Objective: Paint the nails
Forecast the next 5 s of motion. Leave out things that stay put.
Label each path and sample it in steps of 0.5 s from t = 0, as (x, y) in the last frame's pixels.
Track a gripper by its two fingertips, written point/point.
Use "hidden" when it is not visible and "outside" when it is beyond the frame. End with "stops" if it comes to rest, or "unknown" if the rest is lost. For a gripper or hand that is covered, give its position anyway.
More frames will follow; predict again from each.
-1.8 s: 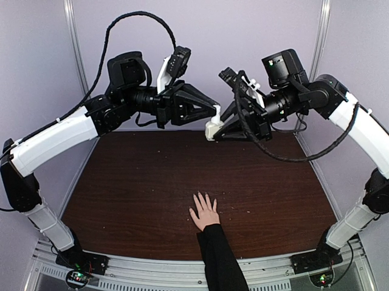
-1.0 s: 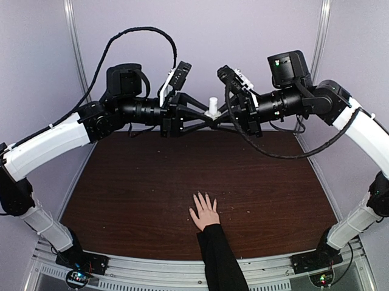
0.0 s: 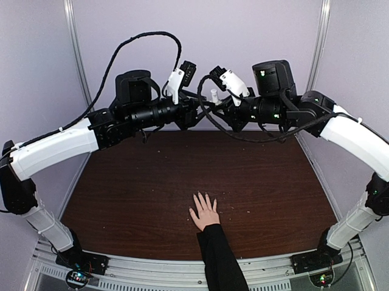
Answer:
white nail polish bottle: (216, 102) (215, 105) (212, 107) (212, 108) (212, 115) (213, 124) (214, 134) (213, 135) (214, 121) (213, 113) (212, 109)
robot's left gripper: (205, 99)/(214, 105) (206, 95)/(213, 100) (208, 96)/(212, 98) (210, 98)/(212, 100) (212, 103)/(214, 105) (216, 111)/(216, 113) (219, 118)/(217, 121) (219, 119)/(216, 122) (203, 106)/(199, 114) (191, 88)/(198, 94) (205, 95)/(213, 100)
robot's right gripper: (214, 111)/(218, 106) (212, 113)/(217, 108) (209, 116)/(214, 111) (209, 118)/(213, 113) (210, 125)/(213, 120) (213, 136)/(213, 130) (214, 145)/(212, 138) (215, 147)/(211, 141) (212, 138)/(211, 132) (215, 112)/(218, 108) (210, 117)/(215, 114)

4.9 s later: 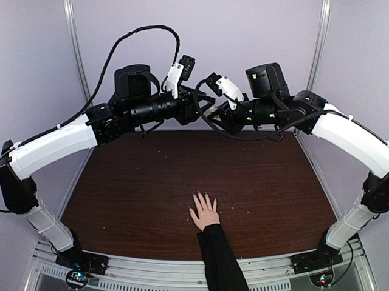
white nail polish bottle: (212, 109) (213, 109) (214, 110) (215, 114) (216, 121) (214, 122) (211, 124) (208, 129) (207, 129) (193, 136) (178, 150)
robot's left gripper: (205, 95)/(214, 100) (206, 93)/(214, 97) (211, 99)/(214, 101) (216, 103)/(218, 105) (221, 110)/(222, 113) (219, 110)/(222, 117) (199, 100)/(204, 108) (208, 113)/(212, 119) (209, 115)/(210, 117) (191, 122)/(193, 124) (177, 139)/(179, 140)
robot's right gripper: (211, 118)/(215, 114) (210, 117)/(214, 114) (209, 117)/(214, 113) (212, 121)/(215, 117) (215, 131)/(217, 126) (213, 131)/(214, 126) (211, 133)/(212, 128) (208, 137)/(209, 132) (208, 138)/(210, 131) (218, 138)/(228, 122) (221, 140)/(231, 124)

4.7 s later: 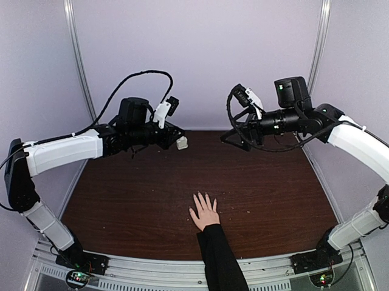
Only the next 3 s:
white nail polish bottle: (182, 141) (175, 158) (174, 166) (174, 169) stops
robot's left gripper: (181, 131)/(183, 132) (172, 151)/(174, 152) (173, 158)/(175, 159) (173, 160)/(175, 161) (171, 161)/(178, 164) (164, 153)/(181, 159) (147, 133)/(167, 137)
robot's right gripper: (222, 138)/(232, 122) (221, 141)/(231, 126) (222, 140)/(232, 125) (221, 140)/(231, 125) (221, 141)/(231, 126) (222, 140)/(232, 125) (245, 126)/(257, 117)

